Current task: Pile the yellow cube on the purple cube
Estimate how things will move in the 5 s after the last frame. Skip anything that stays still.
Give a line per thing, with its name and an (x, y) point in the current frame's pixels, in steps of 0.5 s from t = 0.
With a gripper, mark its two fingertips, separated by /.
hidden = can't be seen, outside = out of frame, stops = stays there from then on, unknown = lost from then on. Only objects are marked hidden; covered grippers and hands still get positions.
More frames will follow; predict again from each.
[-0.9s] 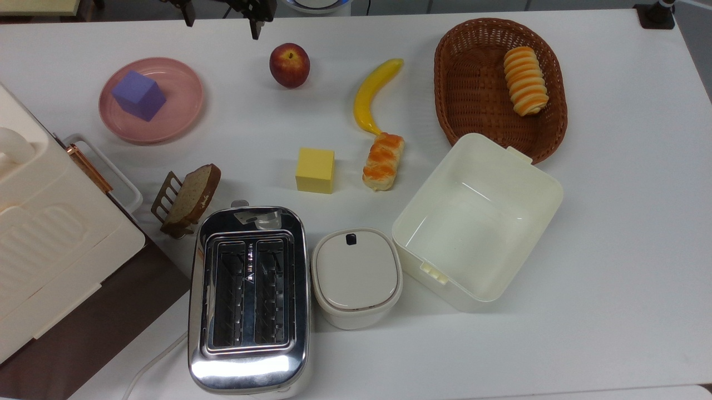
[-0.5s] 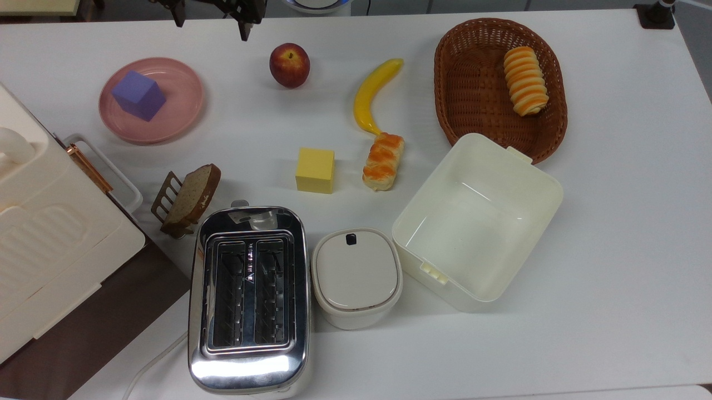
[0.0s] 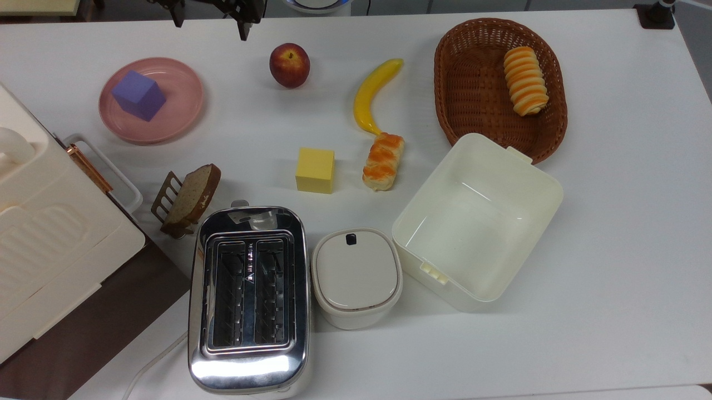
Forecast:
yellow cube: (316, 170) (316, 170) (316, 170) (316, 170) (316, 170) (316, 170) (316, 170) (312, 171) (296, 169) (248, 135) (175, 85)
robot gripper: (178, 27)/(244, 40) (192, 48)/(256, 59) (240, 114)/(299, 119) (260, 143)/(315, 151) (278, 149)/(332, 156) (290, 158)/(343, 163) (290, 166)/(342, 171) (288, 170)/(333, 175) (276, 164)/(316, 172) (225, 123)/(266, 137) (150, 66)/(189, 91)

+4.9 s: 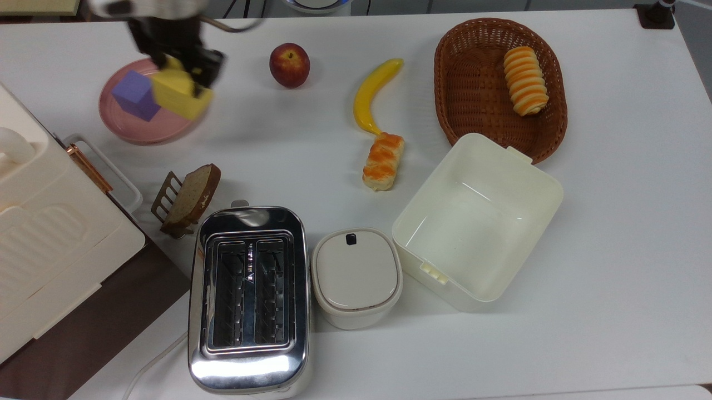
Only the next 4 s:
yellow cube: (182, 89) (129, 64) (110, 54) (115, 59) (120, 70) (123, 79) stops
robot gripper: (158, 69)/(197, 94) (103, 48)/(142, 72) (84, 41)/(122, 62) (90, 46)/(127, 65) (94, 59)/(130, 77) (98, 69)/(133, 86) (96, 72)/(141, 90) (87, 58)/(137, 76) (107, 31)/(159, 57)

